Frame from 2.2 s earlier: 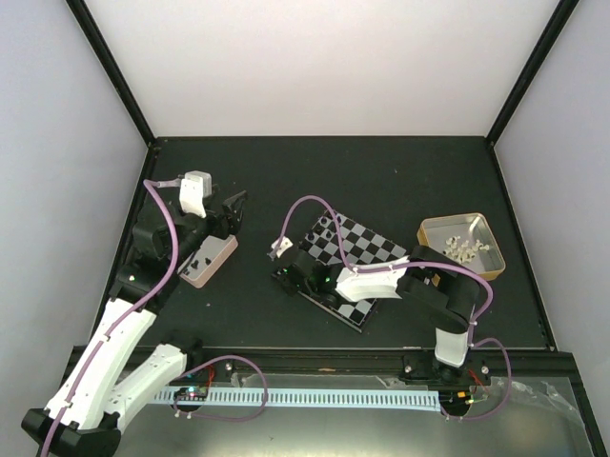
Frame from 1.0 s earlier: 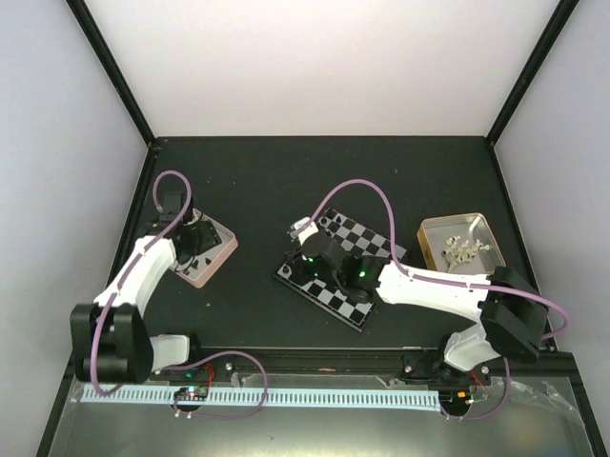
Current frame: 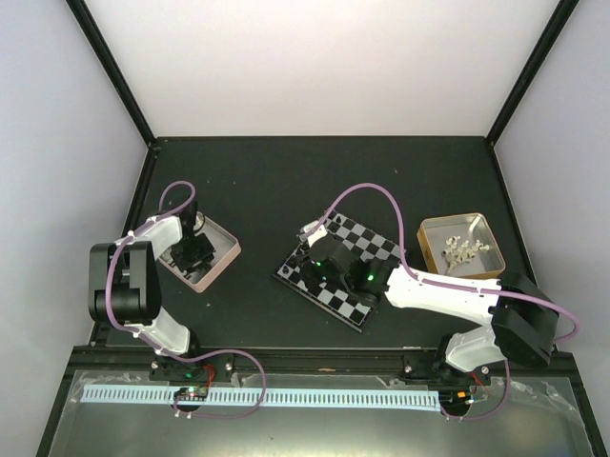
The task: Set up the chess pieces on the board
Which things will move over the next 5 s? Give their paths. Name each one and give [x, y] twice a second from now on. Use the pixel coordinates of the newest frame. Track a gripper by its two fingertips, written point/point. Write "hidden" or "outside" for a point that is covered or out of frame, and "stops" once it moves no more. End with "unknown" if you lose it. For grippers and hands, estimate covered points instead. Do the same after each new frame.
left gripper: [212, 257]/[201, 268] [212, 251]/[203, 261] [212, 243]/[205, 252] [214, 245]/[206, 254] [213, 245]/[204, 253] [210, 242]/[202, 249] [209, 238]/[202, 246] [209, 240]/[203, 247] [210, 241]/[206, 247] [214, 238]/[210, 243] [221, 233]/[218, 238]
right gripper: [299, 264]/[306, 280] [300, 263]/[306, 280] [300, 262]/[307, 279] [300, 257]/[308, 277] [299, 254]/[309, 276] [299, 253]/[309, 275] [299, 252]/[309, 274] [299, 251]/[309, 274] [299, 251]/[309, 274] [298, 251]/[308, 274] [294, 250]/[305, 273]

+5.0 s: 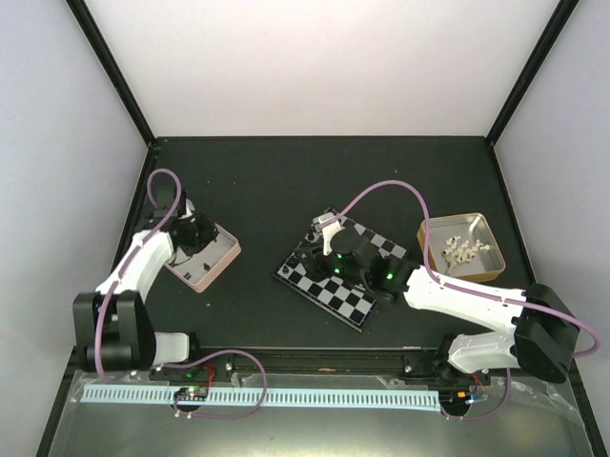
black chess pawn: hidden [261, 231] [292, 229] [295, 229] [301, 231] hidden hidden hidden hidden hidden hidden
left gripper: [218, 233]/[215, 238] [261, 225]/[258, 233] [292, 224]/[288, 231] [294, 223]/[292, 230] [295, 219]/[292, 232] [280, 217]/[277, 234] [260, 217]/[256, 233] stops
right gripper: [295, 250]/[306, 273] [282, 246]/[294, 264] [288, 231]/[292, 242] [293, 230]/[297, 238] [300, 230]/[304, 237] [321, 258]/[325, 262] [345, 296]/[350, 298] [343, 294]/[348, 297] [341, 292]/[346, 295] [331, 287]/[336, 291] [324, 276]/[330, 279]

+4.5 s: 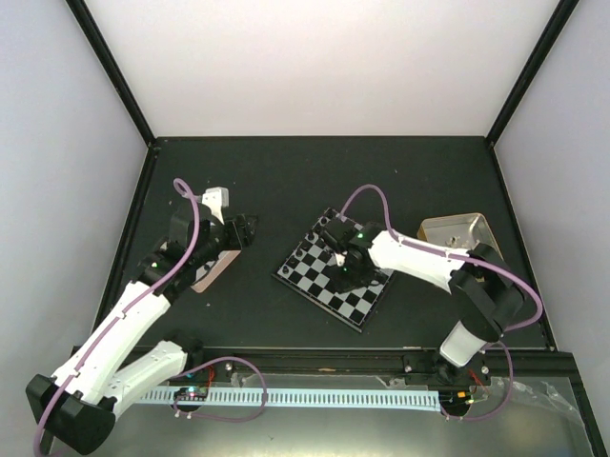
pink-rimmed metal tray: [198, 251] [198, 251] [198, 251] [198, 251] [198, 251] [198, 251] [198, 251] [201, 253] [206, 256] [215, 257] [219, 257]
black chess pawn: [207, 267] [207, 267] [207, 267] [207, 267] [207, 267] [207, 267] hidden hidden hidden hidden [237, 267]
left gripper: [258, 217]/[254, 233] [257, 217]/[253, 234] [256, 218]/[252, 235] [254, 218]/[251, 235] [252, 220]/[249, 238] [250, 222]/[247, 240] [232, 234]/[234, 252] [228, 251]/[225, 267] [233, 264]/[223, 278] [243, 252]/[234, 264] [247, 244]/[240, 254]
right gripper: [331, 287]/[335, 290] [324, 275]/[329, 278] [317, 264]/[323, 265] [311, 254]/[317, 254] [310, 251]/[319, 251] [308, 248]/[320, 247] [329, 257]/[341, 256] [339, 269]/[351, 267] [341, 274]/[353, 272] [339, 272]/[351, 270] [338, 267]/[349, 266]

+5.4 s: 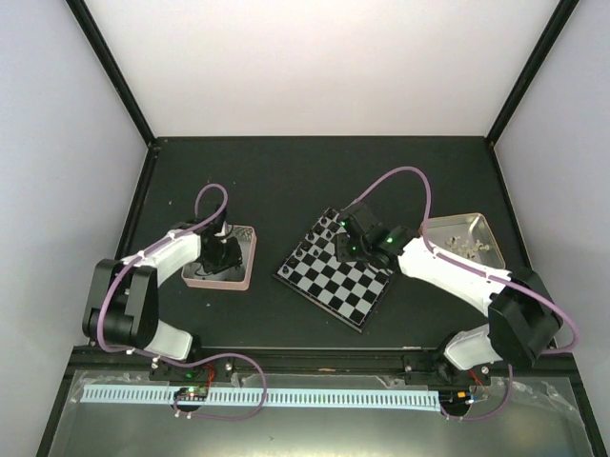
black chess pawn: [237, 267] hidden hidden hidden hidden hidden hidden hidden hidden [309, 260] [309, 260]
left gripper: [241, 259]/[234, 268] [241, 259]/[237, 263] [256, 244]/[252, 248] [299, 251]/[295, 255] [317, 262]/[312, 265] [314, 260]/[309, 264] [316, 259]/[308, 263] [317, 259]/[306, 262] [280, 241]/[271, 243] [250, 228]/[242, 228] [249, 229]/[243, 228]
right gripper: [338, 261]/[350, 260] [337, 258]/[348, 257] [348, 250]/[359, 253] [370, 248]/[379, 254] stops

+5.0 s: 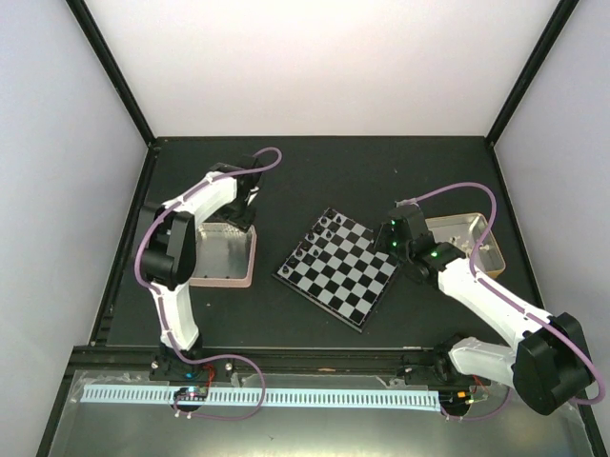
pink-rimmed metal tray: [221, 254] [227, 243] [229, 227] [233, 223] stops
black chess pawn: [228, 277] hidden [254, 229] [257, 215] stops
black chess pawn: [206, 276] hidden [244, 248] [261, 231] stops
left gripper: [249, 229]/[243, 228] [241, 214]/[235, 213] [217, 208]/[210, 209] [210, 219]/[203, 221] [213, 204]/[207, 213] [248, 211]/[240, 224] [256, 211]/[249, 224] [258, 211]/[251, 224] [260, 211]/[254, 222] [259, 212]/[254, 220] [257, 211]/[253, 216]
right gripper: [373, 248]/[382, 253] [374, 241]/[384, 248] [374, 240]/[384, 247] [372, 240]/[382, 247] [371, 240]/[381, 247] [371, 240]/[381, 247] [370, 240]/[381, 246] [370, 239]/[380, 246] [370, 239]/[381, 246] [371, 239]/[381, 246] [366, 234]/[376, 245]

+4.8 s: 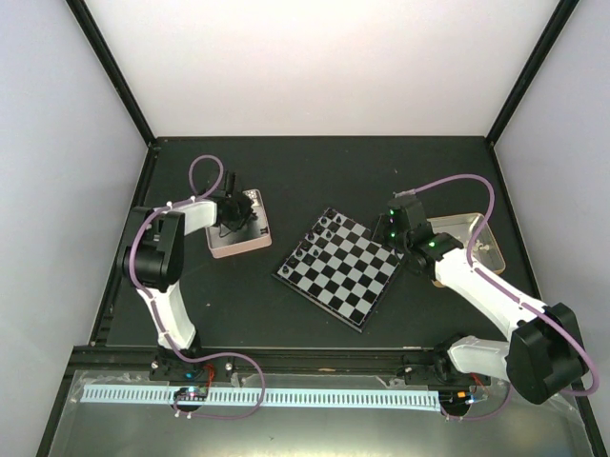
black chess pawn: [254, 216] hidden [334, 228] [332, 231] [335, 234] [337, 233] [336, 238] [334, 241] hidden hidden hidden
left gripper: [255, 213]/[252, 219] [259, 206]/[255, 211] [324, 222]/[322, 228] [333, 227]/[331, 233] [336, 230]/[333, 235] [339, 229]/[335, 234] [338, 235]/[334, 240] [337, 238]/[332, 243] [314, 253]/[309, 257] [301, 269]/[296, 273] [301, 274]/[297, 278]
right gripper: [371, 239]/[381, 246] [357, 225]/[366, 243] [333, 230]/[337, 246] [326, 234]/[329, 245] [329, 236]/[331, 245] [332, 238]/[334, 244] [332, 241]/[335, 248] [331, 243]/[334, 252] [343, 237]/[352, 256] [362, 229]/[370, 255] [370, 227]/[373, 253]

